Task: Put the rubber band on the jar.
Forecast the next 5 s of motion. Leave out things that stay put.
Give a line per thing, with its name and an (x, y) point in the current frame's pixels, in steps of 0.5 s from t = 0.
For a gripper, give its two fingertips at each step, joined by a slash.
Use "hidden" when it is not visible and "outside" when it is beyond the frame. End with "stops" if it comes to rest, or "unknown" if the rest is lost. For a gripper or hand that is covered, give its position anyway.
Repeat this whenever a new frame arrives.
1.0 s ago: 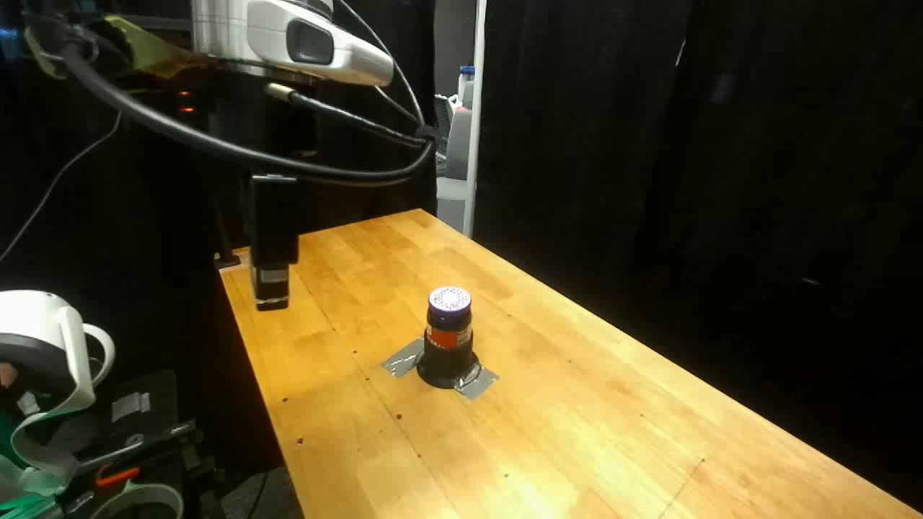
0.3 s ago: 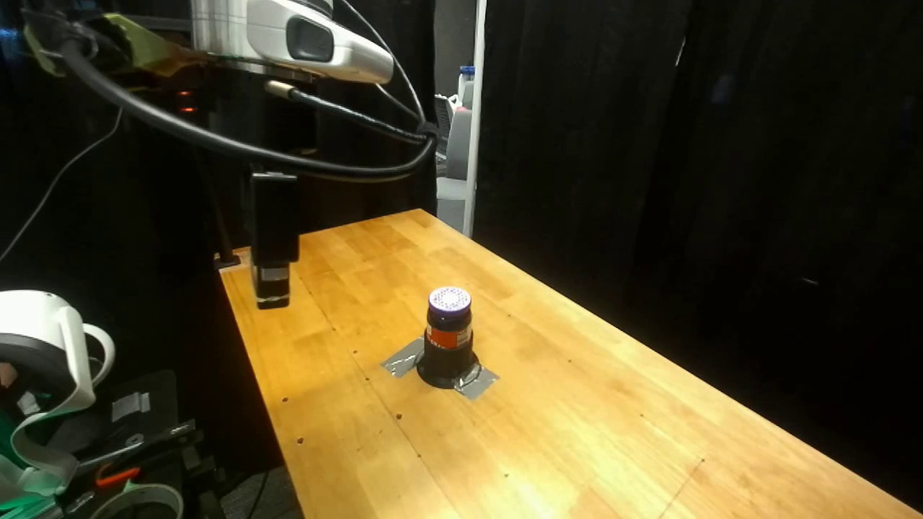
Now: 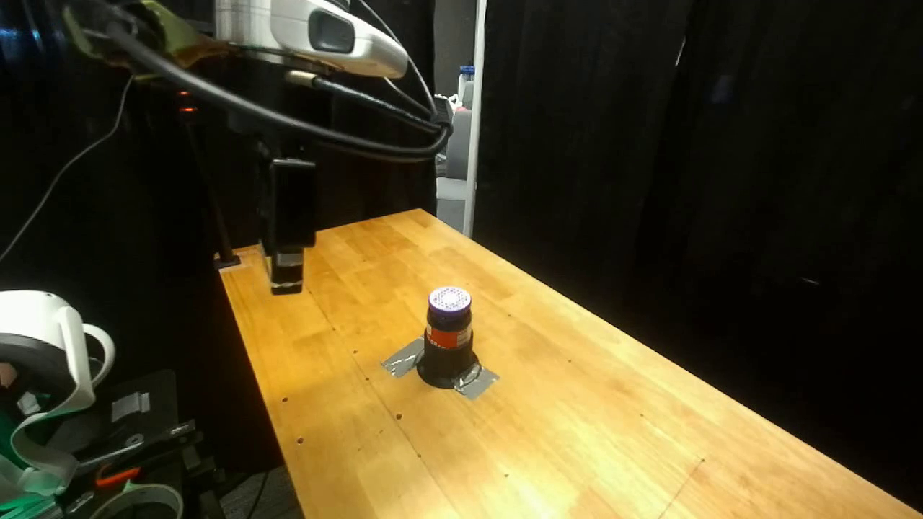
thin rubber band: (278, 270) (361, 226) (427, 259) (444, 276) (461, 292) (463, 299) (453, 299) (446, 304) (440, 311) (439, 318) (438, 319)
gripper: (289, 293)/(276, 257) (381, 243)/(350, 222) (445, 279)/(411, 253) (466, 286)/(435, 266) (477, 305)/(450, 290) (478, 320)/(452, 305) (467, 312)/(438, 295) (454, 329)/(426, 307) (444, 332)/(420, 309) (426, 337)/(411, 317) (410, 339)/(408, 333)

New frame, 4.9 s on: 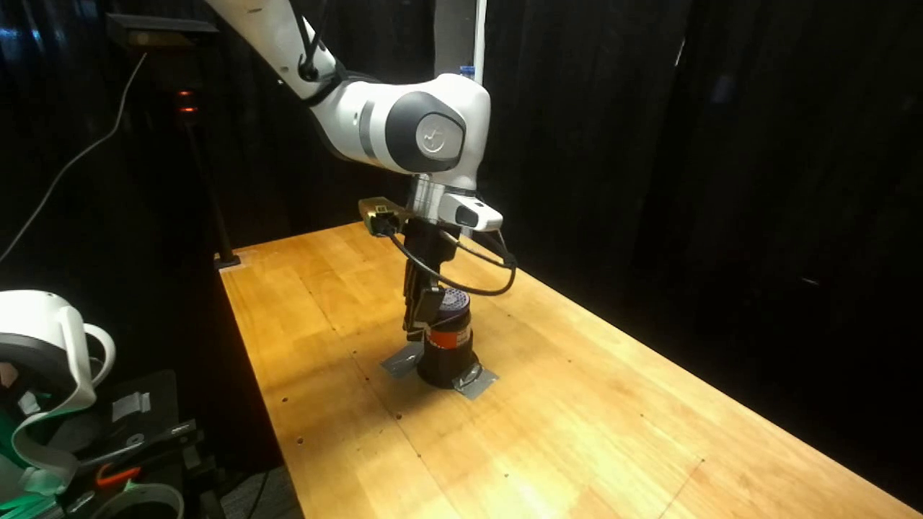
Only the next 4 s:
gripper: (414, 340)/(409, 329) (411, 336)/(411, 333) (422, 323)/(423, 320) (421, 315)/(424, 310) (424, 313)/(427, 309) (425, 308)/(427, 304) (427, 301)/(428, 297) (420, 292)/(421, 287) (417, 282)/(417, 275)

